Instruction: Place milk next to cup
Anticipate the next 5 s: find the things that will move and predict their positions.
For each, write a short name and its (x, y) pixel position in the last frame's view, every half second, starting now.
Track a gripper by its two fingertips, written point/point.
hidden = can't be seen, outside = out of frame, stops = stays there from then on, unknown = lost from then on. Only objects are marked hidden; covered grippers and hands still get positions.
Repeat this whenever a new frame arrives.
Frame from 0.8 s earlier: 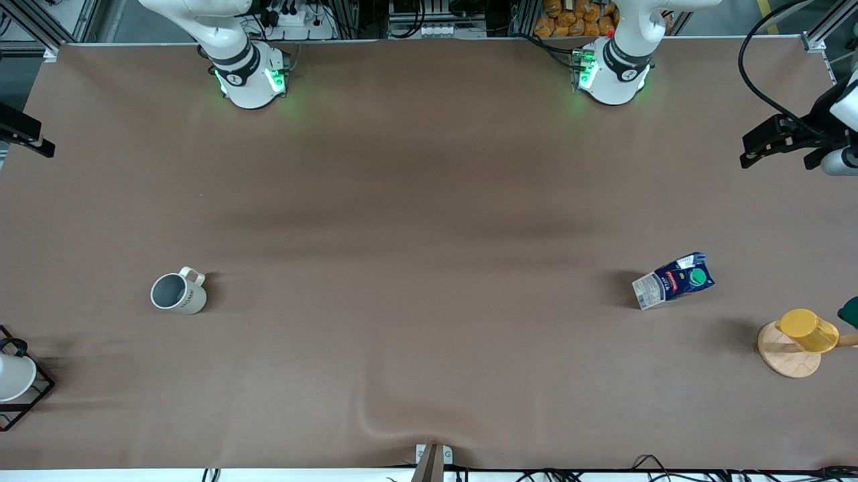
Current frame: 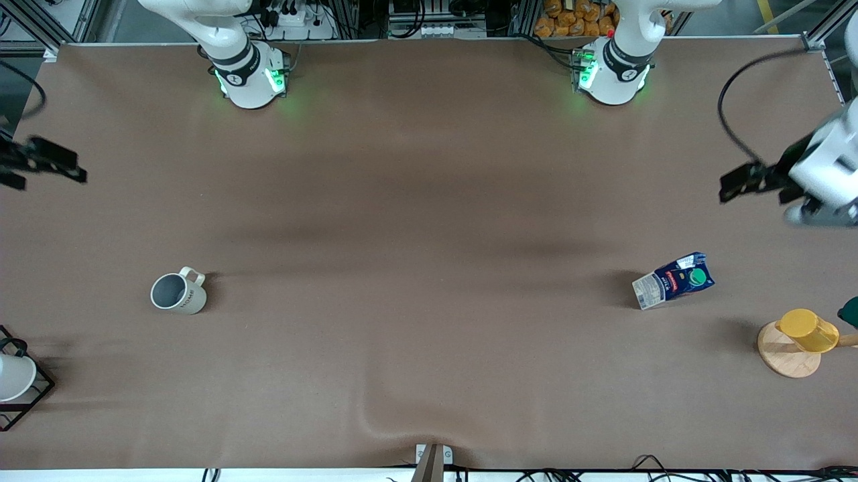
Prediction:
white mug: (178, 291) (178, 291) (178, 291) (178, 291) (178, 291) (178, 291) (190, 290) (225, 279) (290, 272) (364, 269) (419, 266)
blue and white milk carton: (673, 281) (673, 281) (673, 281) (673, 281) (673, 281) (673, 280) (673, 280) (664, 275) (646, 263) (624, 250) (599, 243)
robot's left gripper: (723, 199)/(778, 200) (689, 262)/(735, 259) (676, 277)/(718, 269) (674, 279)/(716, 271) (677, 279)/(718, 270) (679, 279)/(708, 272) (683, 278)/(701, 273) (678, 275)/(696, 271) (652, 253)/(673, 251) (633, 244)/(654, 244) (609, 233)/(629, 233)
robot's right gripper: (27, 184)/(84, 178) (89, 262)/(135, 257) (110, 297)/(151, 293) (128, 303)/(166, 299) (122, 309)/(158, 298) (141, 306)/(169, 295) (166, 299)/(168, 298) (193, 287)/(195, 287) (259, 267)/(261, 267) (350, 261)/(351, 262) (403, 257)/(405, 257)

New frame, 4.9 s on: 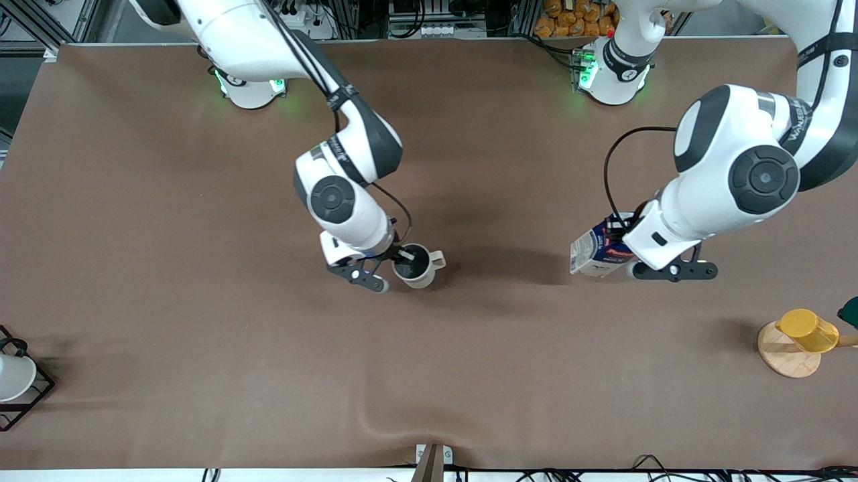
white mug: (417, 266) (426, 264) (436, 261) stops
blue and white milk carton: (605, 245) (578, 234) (551, 222) hidden hidden hidden hidden hidden hidden (441, 214) (441, 214)
robot's left gripper: (613, 236)/(634, 236) (596, 224)/(617, 225) (556, 210)/(577, 212) (529, 203)/(549, 204) (475, 198)/(493, 196) (446, 204)/(464, 203) (435, 207)/(455, 205) (423, 193)/(466, 191) (544, 187)/(595, 175) (674, 200)/(728, 191) (705, 189)/(760, 182)
robot's right gripper: (397, 258)/(399, 258) (415, 252)/(417, 253) (420, 251)/(426, 253) (402, 241)/(432, 254) (317, 257)/(355, 271) (213, 274)/(254, 279) (122, 273)/(163, 268) (77, 243)/(120, 235) (61, 213)/(109, 206) (25, 174)/(76, 168) (35, 177)/(87, 172)

